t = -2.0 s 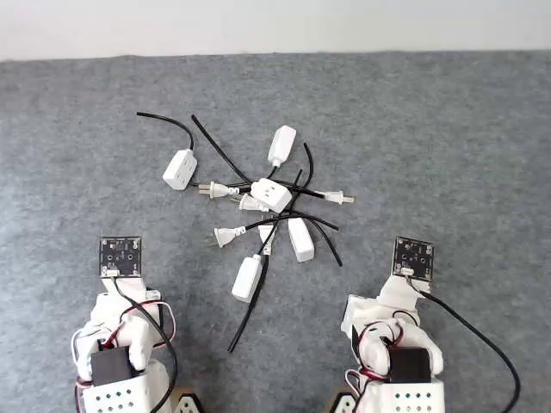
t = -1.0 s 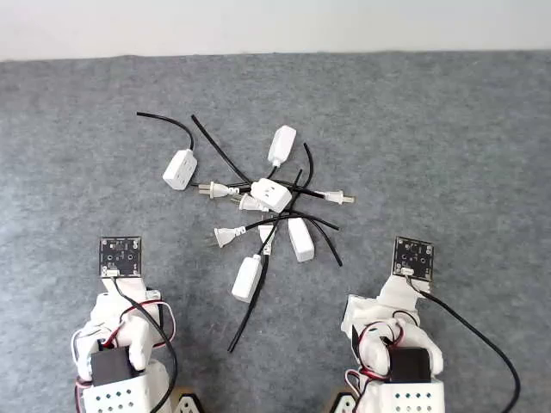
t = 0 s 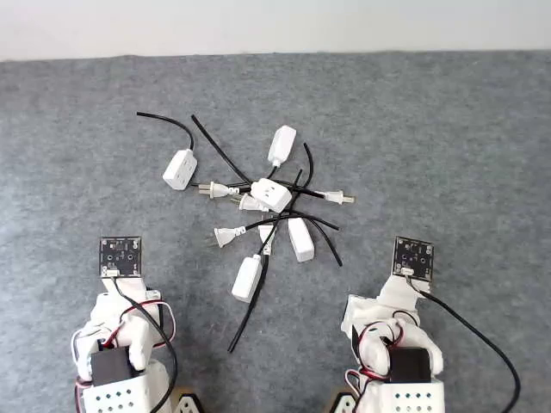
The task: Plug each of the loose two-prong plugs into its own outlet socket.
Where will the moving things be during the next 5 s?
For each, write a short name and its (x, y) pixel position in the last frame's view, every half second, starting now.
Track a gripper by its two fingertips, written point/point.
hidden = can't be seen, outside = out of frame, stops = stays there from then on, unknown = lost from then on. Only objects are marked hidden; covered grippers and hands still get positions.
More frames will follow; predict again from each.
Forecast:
white outlet socket with black cord: (248, 277) (248, 277) (248, 277) (248, 277) (248, 277) hidden hidden hidden (268, 282) (270, 283) (273, 284)
left gripper: (140, 297)/(149, 297) (140, 297)/(149, 297) (133, 272)/(141, 270) (148, 251)/(154, 251) (158, 241)/(166, 240) (194, 261)/(206, 260) (238, 284)/(251, 284) (265, 298)/(279, 301) (263, 287)/(289, 291) (257, 285)/(299, 293) (257, 294)/(306, 307)
right gripper: (366, 304)/(375, 305) (366, 304)/(375, 305) (366, 274)/(374, 275) (386, 258)/(391, 259) (399, 253)/(404, 254) (405, 255)/(411, 256) (412, 256)/(418, 257) stops

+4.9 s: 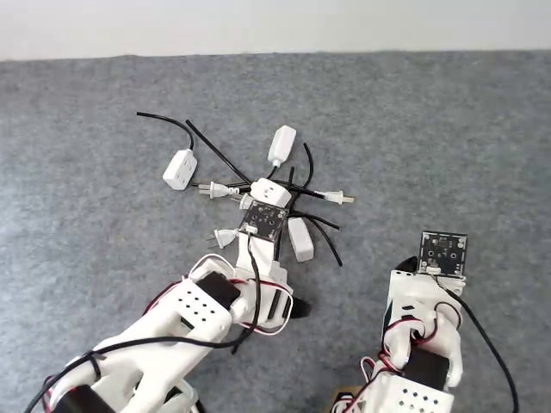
white outlet socket with black cord: (273, 284) hidden hidden hidden (189, 247) (194, 270) (197, 276) (197, 276) (197, 276) (190, 273) (179, 268)
left gripper: (257, 295)/(310, 309) (258, 290)/(292, 298) (256, 275)/(283, 280) (230, 264)/(257, 266) (185, 261)/(211, 259) (181, 281)/(208, 282) (183, 286)/(210, 289) (183, 286)/(210, 289) (183, 286)/(210, 289) (177, 284)/(204, 286) (166, 279)/(193, 281)
right gripper: (412, 256)/(418, 257) (412, 256)/(418, 257) (412, 256)/(418, 257) (409, 257)/(415, 258) (404, 259)/(409, 260) (375, 237)/(380, 237) (321, 238)/(329, 236) (297, 258)/(307, 252) (283, 281)/(293, 269) (265, 274)/(283, 266) (245, 249)/(274, 250)

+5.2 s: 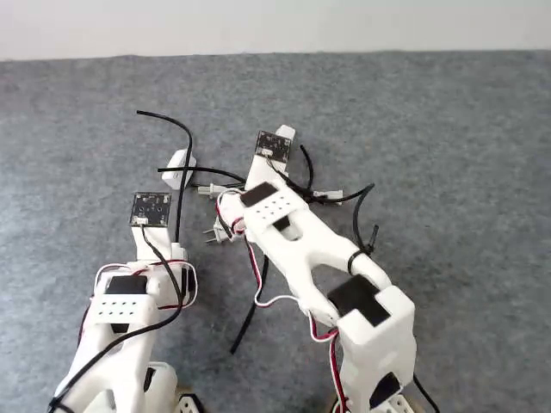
white two-prong plug with black cord: (265, 256) (260, 256) (255, 255) (252, 255) (261, 256) (271, 258) (272, 259) (273, 259) (272, 259) (269, 261) (267, 264)
white outlet socket with black cord: (310, 242) (310, 242) (310, 242) (310, 242) (316, 242) (323, 242) stops
white two-prong plug with black cord: (235, 228) (235, 226) (234, 224) (235, 222) (236, 220) stops
right gripper: (237, 238)/(271, 244) (239, 237)/(271, 243) (242, 235)/(270, 243) (245, 233)/(271, 242) (254, 229)/(281, 239) (263, 229)/(292, 240) (267, 229)/(295, 238) (274, 226)/(302, 233) (271, 238)/(295, 238) (268, 256)/(283, 245) (266, 274)/(270, 253)

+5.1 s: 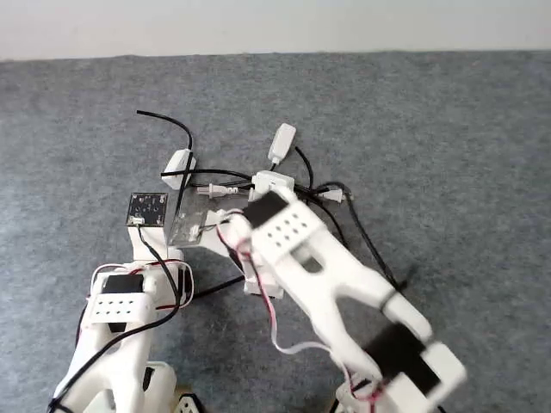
white outlet socket with black cord: (170, 268) (156, 266) (143, 264) (140, 264) (157, 261) hidden hidden (249, 284) stops
white two-prong plug with black cord: (267, 264) (263, 263) (259, 263) (258, 263) hidden hidden (350, 221) (345, 230) (374, 246) (411, 265) (411, 265)
white outlet socket with black cord: (321, 242) (321, 242) (321, 242) (323, 240) hidden hidden (342, 240) stops
white two-prong plug with black cord: (226, 190) (226, 190) (226, 190) (226, 190) (226, 190) (229, 193) (233, 197) stops
left gripper: (157, 278)/(183, 280) (144, 277)/(170, 277) (131, 276)/(158, 273) (128, 276)/(155, 273) (145, 273)/(171, 272) (183, 280)/(221, 282) (226, 288)/(279, 294) (204, 283)/(268, 280) (190, 278)/(256, 267) (182, 272)/(249, 256) (182, 272)/(249, 256)
right gripper: (265, 277)/(267, 255) (259, 281)/(259, 259) (252, 286)/(251, 263) (248, 272)/(249, 261) (292, 236)/(298, 230) (324, 216)/(332, 213) (350, 201)/(360, 200) (354, 200)/(363, 200) (380, 215)/(391, 213) (413, 232)/(426, 229) (416, 213)/(438, 215)

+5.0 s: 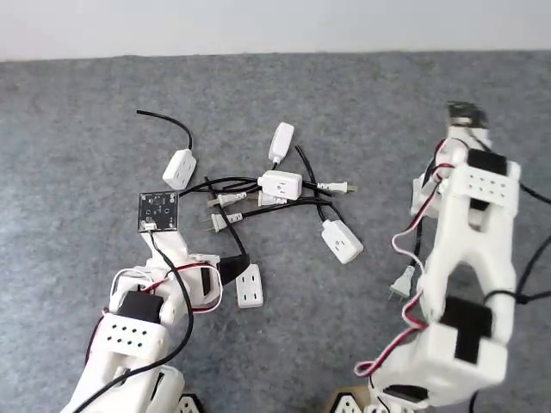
white two-prong plug with black cord: (411, 265) (411, 265) (411, 265) (410, 265) (410, 266) (407, 267) (391, 269) (368, 270) (333, 271) (317, 250) (284, 254)
left gripper: (182, 272)/(249, 256) (183, 275)/(249, 265) (183, 275)/(250, 264) (184, 275)/(251, 264) (185, 275)/(253, 264) (185, 275)/(254, 265) (186, 275)/(254, 267) (186, 275)/(246, 266) (186, 275)/(228, 262) (185, 274)/(216, 260) (186, 277)/(215, 269)
right gripper: (416, 213)/(438, 215) (396, 251)/(426, 258) (396, 266)/(424, 274) (401, 267)/(425, 275) (404, 264)/(422, 271) (403, 262)/(416, 267) (388, 262)/(400, 265) (364, 263)/(375, 264) (327, 268)/(337, 265) (310, 248)/(320, 243) (276, 253)/(286, 246)

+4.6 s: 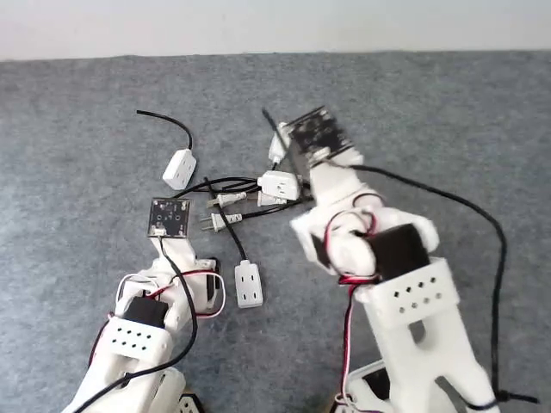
white two-prong plug with black cord: (320, 239) (275, 258) (270, 260) (267, 261) (266, 256) (259, 261) (257, 263) (256, 264) (262, 253) (246, 260) (242, 260)
left gripper: (185, 274)/(215, 259) (187, 278)/(214, 272) (192, 284)/(218, 281) (199, 285)/(226, 287) (186, 255)/(216, 252) (180, 237)/(208, 235) (180, 236)/(208, 234) (180, 237)/(208, 236) (180, 237)/(208, 237) (184, 256)/(214, 256) (186, 271)/(214, 274)
right gripper: (313, 237)/(324, 232) (267, 257)/(276, 250) (262, 260)/(271, 252) (259, 261)/(267, 253) (260, 246)/(271, 242) (251, 246)/(265, 243) (247, 250)/(262, 246) (245, 253)/(261, 248) (252, 249)/(269, 241) (242, 262)/(255, 253) (237, 262)/(249, 253)

